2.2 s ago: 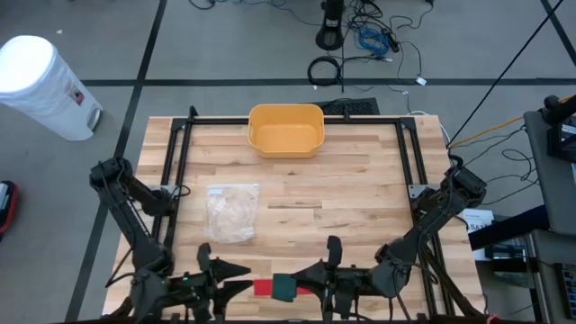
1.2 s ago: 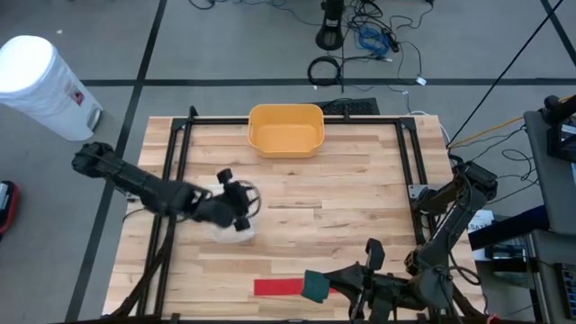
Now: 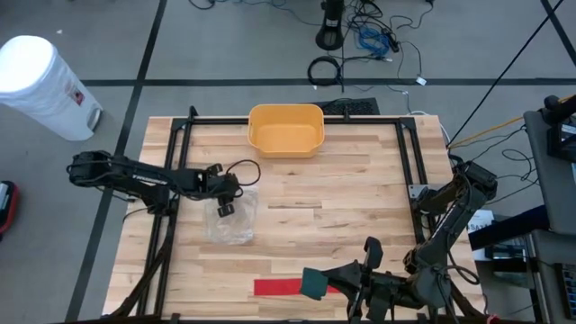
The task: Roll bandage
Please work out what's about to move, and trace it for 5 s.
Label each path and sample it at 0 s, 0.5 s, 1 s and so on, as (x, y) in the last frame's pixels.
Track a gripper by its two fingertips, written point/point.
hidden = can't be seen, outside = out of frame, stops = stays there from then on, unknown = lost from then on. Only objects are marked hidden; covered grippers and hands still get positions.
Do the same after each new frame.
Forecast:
green bandage roll: (314, 283) (314, 283) (314, 283) (313, 283) (312, 282) (311, 281) (311, 281) (311, 281) (311, 281) (307, 270) (301, 248)
clear plastic zip bag: (230, 215) (233, 225) (235, 230) (235, 234) (238, 244) (235, 254) (231, 265) (231, 260) (230, 253) stops
robot's left gripper: (231, 187)/(233, 195) (241, 201)/(241, 210) (245, 201)/(245, 210) (244, 206)/(244, 215) (255, 220)/(254, 229) (245, 227)/(246, 235) (241, 238)/(241, 247) (219, 227)/(223, 235) (240, 227)/(241, 236) (245, 228)/(246, 238) (252, 235)/(252, 246)
robot's right gripper: (322, 276)/(322, 274) (322, 276)/(322, 274) (322, 276)/(322, 274) (321, 275)/(321, 273) (319, 273)/(319, 272) (318, 273)/(319, 271) (318, 273)/(319, 271) (318, 273)/(319, 271) (318, 273)/(319, 271) (314, 268)/(314, 266) (313, 233)/(313, 231)

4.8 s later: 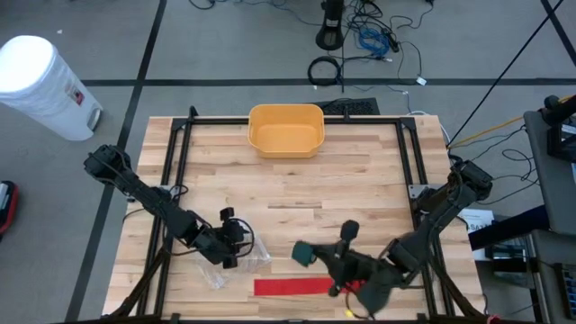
green bandage roll: (302, 253) (299, 239) (295, 226) (296, 222) (300, 219) stops
clear plastic zip bag: (230, 252) (230, 252) (230, 252) (230, 252) (230, 252) (230, 252) (230, 251) (230, 251) (231, 250) (234, 245) (236, 237)
robot's left gripper: (249, 233)/(249, 244) (252, 235)/(252, 246) (253, 236)/(253, 246) (254, 237)/(254, 247) (254, 238)/(254, 248) (252, 242)/(252, 252) (252, 242)/(252, 252) (237, 260)/(236, 270) (225, 266)/(226, 276) (235, 251)/(236, 260) (236, 256)/(238, 266)
robot's right gripper: (311, 248)/(311, 246) (310, 220)/(311, 219) (301, 222)/(301, 220) (300, 217)/(301, 216) (305, 216)/(306, 209) (316, 212)/(318, 204) (317, 215)/(319, 206) (310, 227)/(311, 218) (298, 236)/(298, 226) (286, 245)/(285, 235) (274, 254)/(273, 244)

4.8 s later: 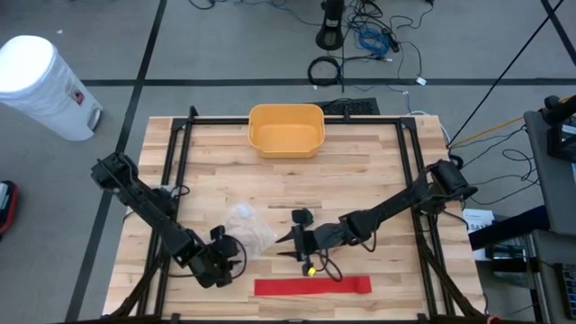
clear plastic zip bag: (238, 238) (235, 237) (232, 236) (229, 234) (229, 234) (229, 234) (229, 234) (229, 234) (229, 234) (228, 238) (231, 258)
robot's left gripper: (239, 251)/(240, 260) (225, 258)/(228, 266) (221, 257)/(225, 266) (223, 257)/(227, 267) (247, 246)/(250, 256) (261, 243)/(265, 261) (260, 233)/(266, 250) (257, 231)/(261, 241) (257, 235)/(258, 236) (259, 250)/(259, 250) (256, 276)/(256, 276)
robot's right gripper: (277, 252)/(275, 242) (275, 256)/(273, 247) (273, 257)/(271, 248) (264, 249)/(262, 241) (270, 242)/(268, 234) (281, 238)/(279, 230) (283, 243)/(281, 234) (283, 243)/(281, 234) (283, 243)/(281, 234) (281, 244)/(279, 235) (267, 263)/(264, 254)

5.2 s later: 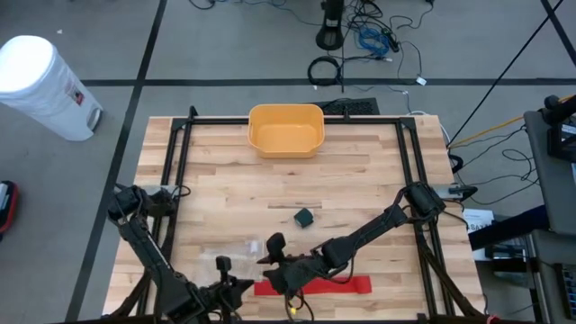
clear plastic zip bag: (231, 264) (238, 267) (241, 265) (244, 263) (247, 261) stops
robot's left gripper: (254, 280)/(254, 280) (254, 281)/(254, 281) (250, 284)/(251, 286) (254, 273)/(257, 287) (263, 272)/(265, 281) (263, 274)/(265, 280) (264, 273)/(264, 273) (262, 275)/(262, 275) (259, 278)/(259, 278) stops
robot's right gripper: (260, 272)/(257, 263) (257, 276)/(256, 270) (258, 271)/(258, 271) (264, 268)/(264, 268) (268, 266)/(268, 266) (267, 266)/(267, 266) (267, 266)/(267, 266) (273, 268)/(272, 264) (271, 279)/(269, 271) (264, 293)/(261, 280) (261, 285)/(258, 275)

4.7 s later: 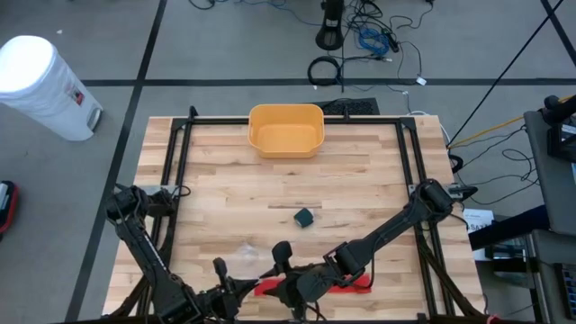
clear plastic zip bag: (249, 264) (249, 264) (249, 264) (249, 265) (250, 265) (252, 269) (255, 274) (258, 279) (262, 283) (260, 285) (253, 287)
robot's left gripper: (259, 281)/(259, 281) (259, 281)/(259, 281) (257, 283)/(257, 283) (256, 284)/(256, 284) (255, 285)/(256, 286) (255, 286)/(255, 287) (250, 294)/(251, 295) (250, 295)/(250, 296) stops
robot's right gripper: (263, 290)/(259, 277) (260, 285)/(259, 280) (260, 283)/(260, 282) (261, 282)/(261, 282) (264, 281)/(264, 280) (269, 279)/(268, 278) (275, 276)/(275, 275) (284, 278)/(283, 277) (291, 280)/(291, 279) (281, 295)/(277, 284) (273, 292)/(270, 282)

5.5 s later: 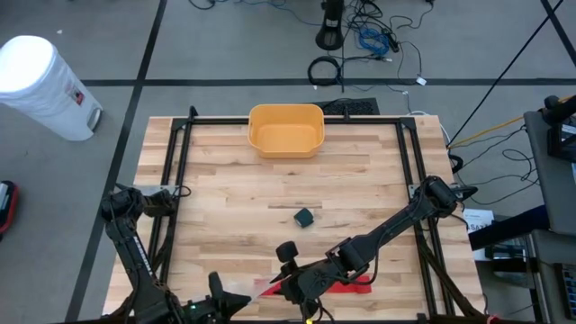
robot's right gripper: (273, 290)/(270, 282) (273, 290)/(271, 282) (272, 288)/(270, 281) (272, 288)/(270, 281) (271, 284)/(269, 276) (269, 293)/(265, 280) (266, 294)/(262, 280) (266, 287)/(263, 274) (267, 291)/(263, 277) (265, 289)/(261, 275) (261, 290)/(257, 277)

